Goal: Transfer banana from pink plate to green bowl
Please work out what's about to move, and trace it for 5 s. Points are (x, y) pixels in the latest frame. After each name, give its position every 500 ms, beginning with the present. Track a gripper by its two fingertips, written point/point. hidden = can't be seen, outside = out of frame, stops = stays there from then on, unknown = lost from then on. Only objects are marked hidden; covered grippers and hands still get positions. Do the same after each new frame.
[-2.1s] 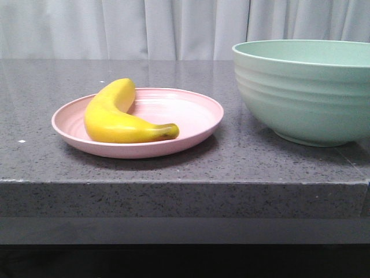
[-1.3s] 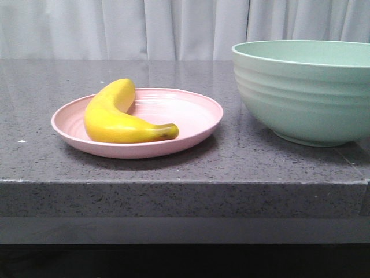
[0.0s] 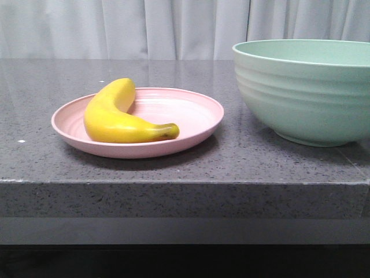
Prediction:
robot's left gripper: outside outside outside/(5, 19) (68, 91)/(115, 86) (80, 122)/(125, 120) (99, 115)/(121, 114) (110, 78)/(130, 76) outside outside outside outside

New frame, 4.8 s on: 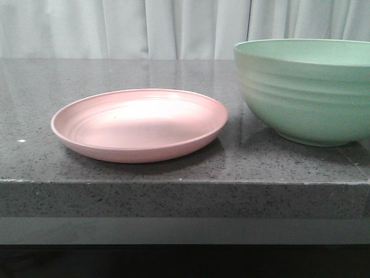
yellow banana: hidden hidden (138, 0) (293, 12) (298, 47) (295, 63) stops
robot's right gripper: outside outside outside outside outside/(308, 4) outside/(311, 5) outside outside outside outside outside

